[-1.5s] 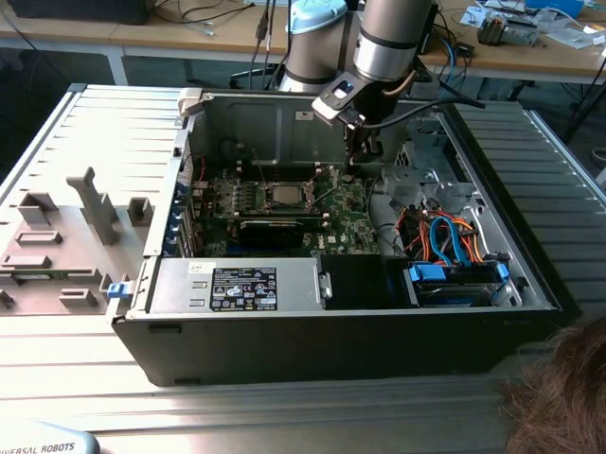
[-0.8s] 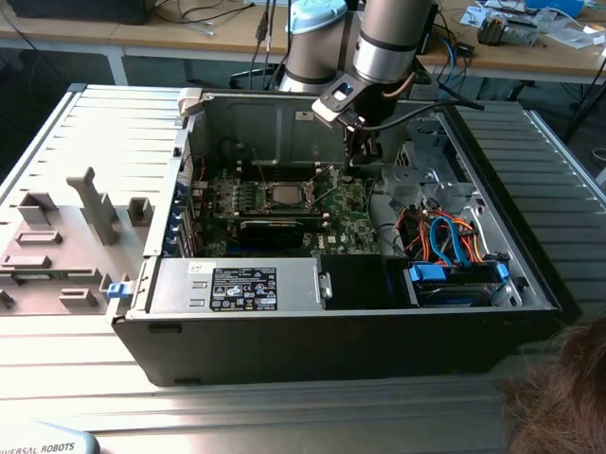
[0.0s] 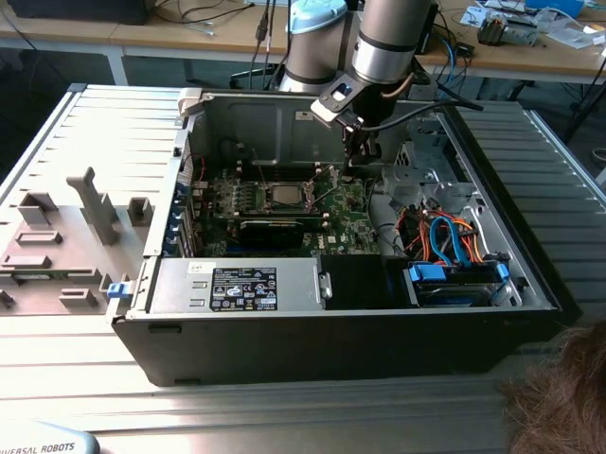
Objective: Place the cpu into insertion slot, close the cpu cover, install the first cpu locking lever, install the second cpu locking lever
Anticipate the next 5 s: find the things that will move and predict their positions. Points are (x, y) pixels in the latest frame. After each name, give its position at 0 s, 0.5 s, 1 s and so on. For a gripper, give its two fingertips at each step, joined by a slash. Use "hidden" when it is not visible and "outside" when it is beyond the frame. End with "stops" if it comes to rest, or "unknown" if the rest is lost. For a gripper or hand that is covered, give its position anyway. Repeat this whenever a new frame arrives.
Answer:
gripper: (349, 174)/(349, 174) (345, 174)/(345, 174) (342, 174)/(342, 174) (339, 174)/(338, 174) (337, 174)/(337, 174) stops

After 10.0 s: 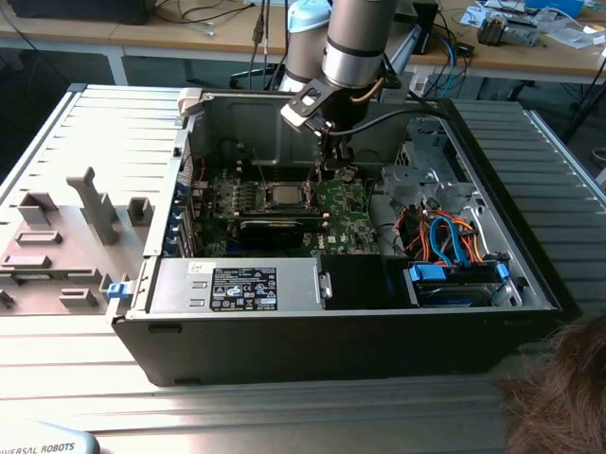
metal cpu socket cover: (312, 181) (311, 181) (310, 181) (310, 181) (309, 181) (306, 182) (292, 190) (287, 193) stops
gripper: (326, 178)/(326, 177) (325, 178)/(324, 178) (323, 178)/(323, 178) (322, 178)/(322, 178) (320, 178)/(320, 178) (319, 179)/(319, 178) (318, 179)/(318, 178) (317, 179)/(317, 178) (316, 180)/(316, 179) stops

